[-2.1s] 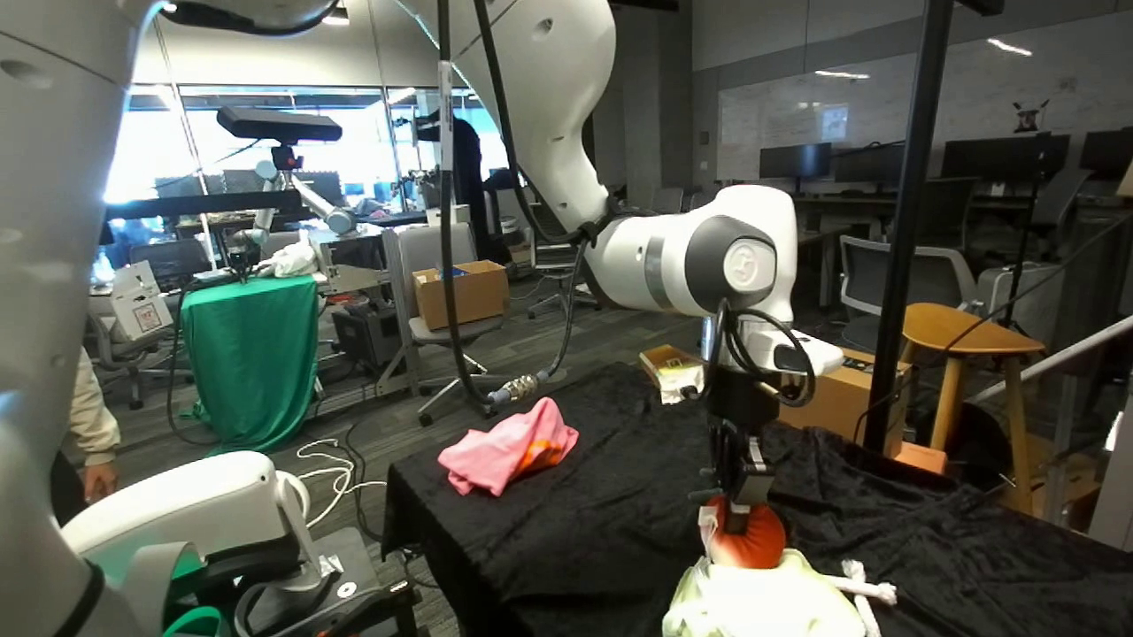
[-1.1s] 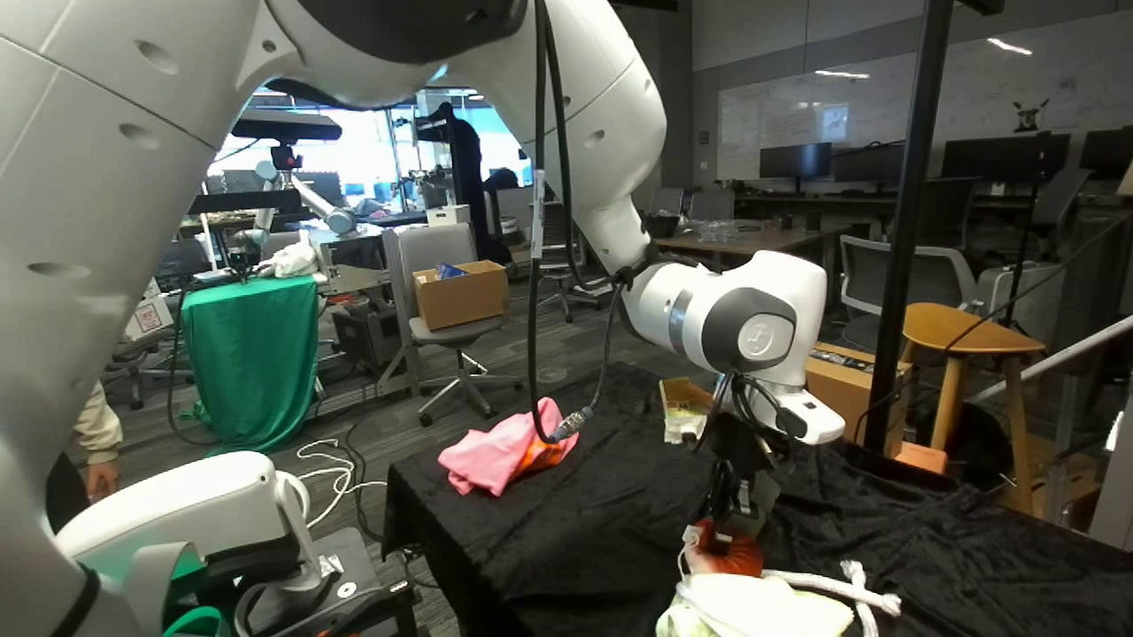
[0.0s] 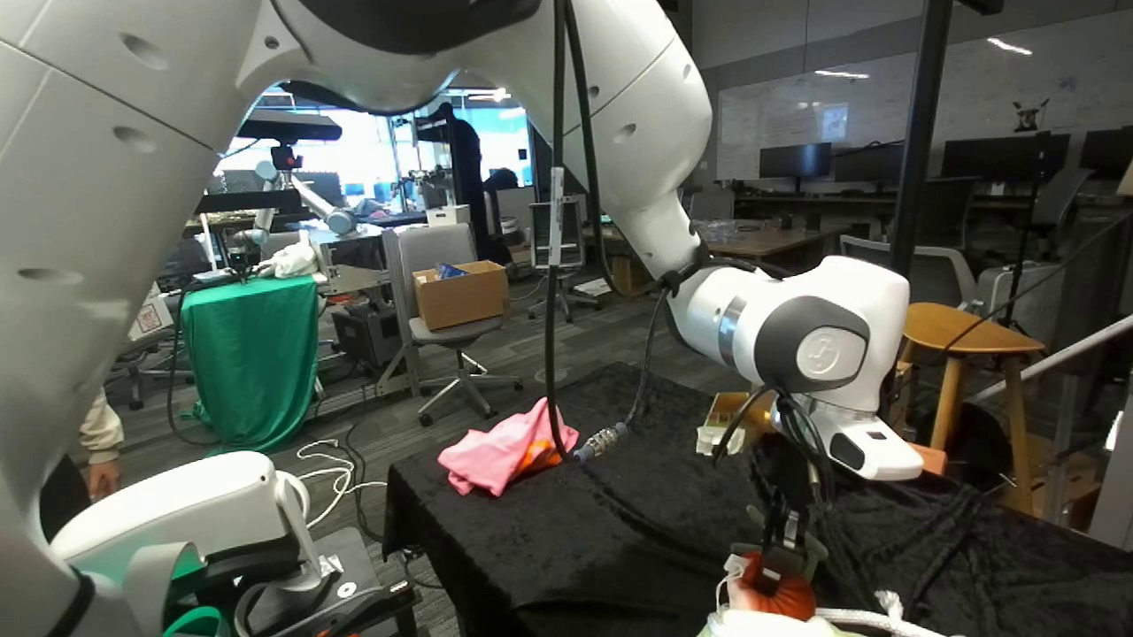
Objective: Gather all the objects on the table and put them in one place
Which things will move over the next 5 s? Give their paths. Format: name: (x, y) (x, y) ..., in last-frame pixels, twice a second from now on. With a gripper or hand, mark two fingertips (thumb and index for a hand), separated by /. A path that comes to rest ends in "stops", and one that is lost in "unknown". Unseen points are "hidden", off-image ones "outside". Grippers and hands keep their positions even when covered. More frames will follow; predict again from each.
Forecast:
human hand: (92, 495)/(108, 495) (92, 495)/(108, 495) (93, 490)/(106, 494) (93, 484)/(104, 492) (95, 479)/(104, 489) (99, 476)/(109, 485) stops
gripper: (766, 594)/(766, 588) (755, 590)/(754, 562) (760, 574)/(755, 526) (741, 480)/(719, 445) (672, 414)/(640, 394) (629, 422)/(588, 406) (585, 416)/(541, 396) (571, 417)/(529, 396) (570, 429)/(528, 408) (573, 433)/(531, 414) (563, 439)/(530, 424)

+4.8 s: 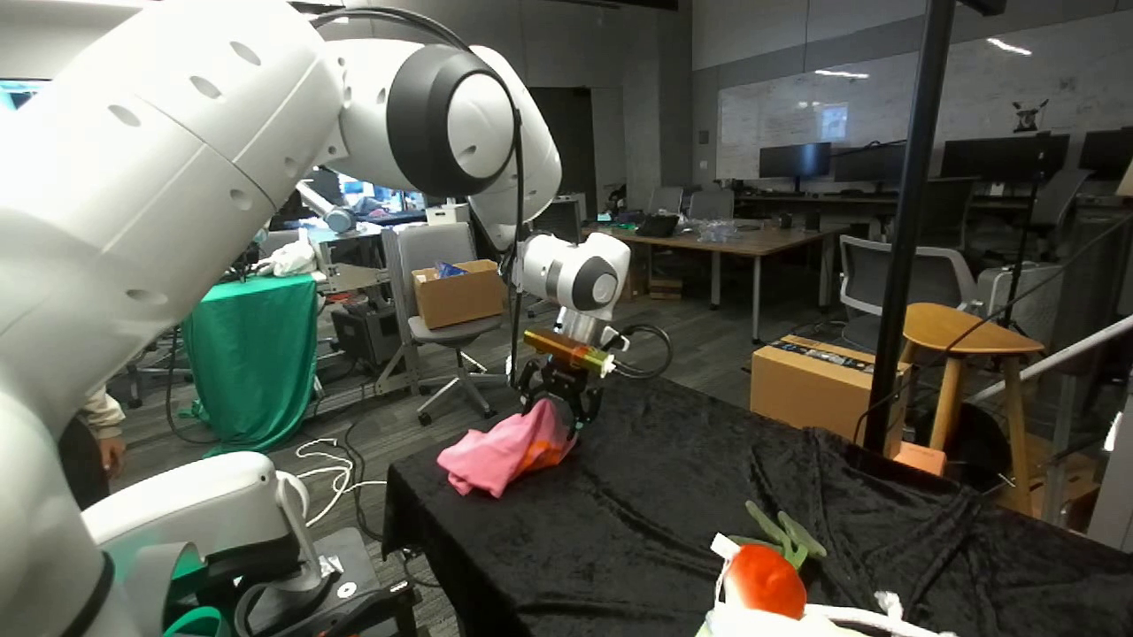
pink cloth with orange print: (510, 448) (510, 451) (517, 448) (562, 433) (607, 419) (653, 407) (700, 429) (727, 455) (738, 499) (733, 544) (729, 572)
gripper: (570, 438)/(528, 418) (555, 438)/(536, 430) (556, 429)/(553, 427) (595, 392)/(593, 391) (634, 364)/(631, 362) (661, 348)/(658, 345) (690, 351)/(688, 348) (732, 379)/(733, 376) (756, 433)/(759, 429) (763, 477)/(778, 468) (733, 484)/(779, 460)

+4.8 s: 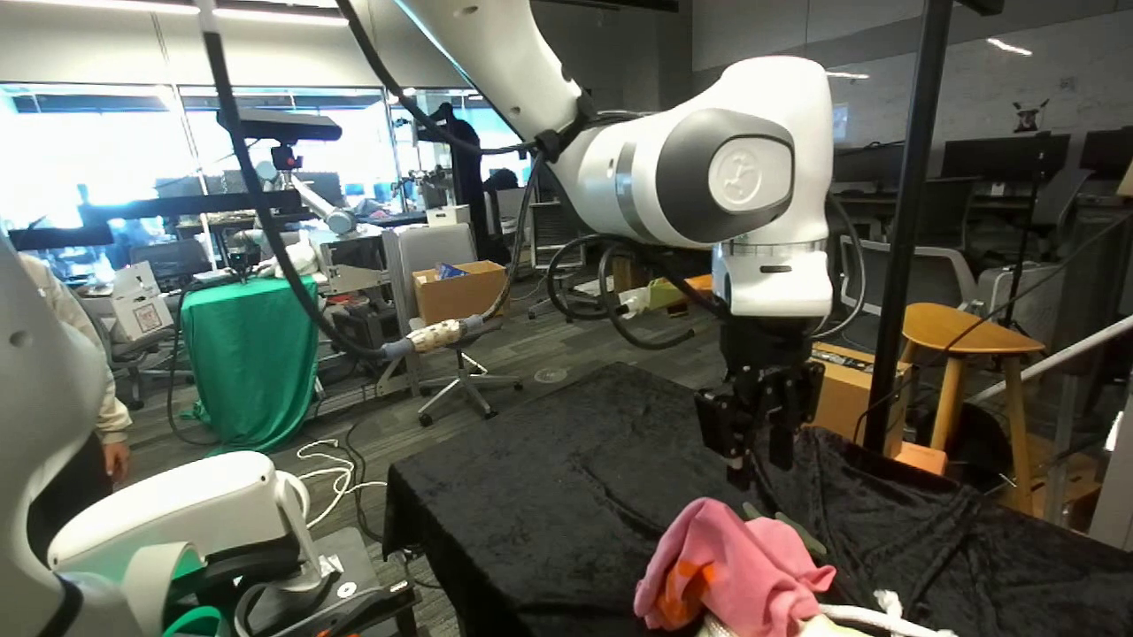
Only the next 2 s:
gripper: (744, 487)/(781, 469) (705, 456)/(744, 423) (620, 394)/(637, 366) (561, 378)/(557, 351) (546, 385)/(518, 354)

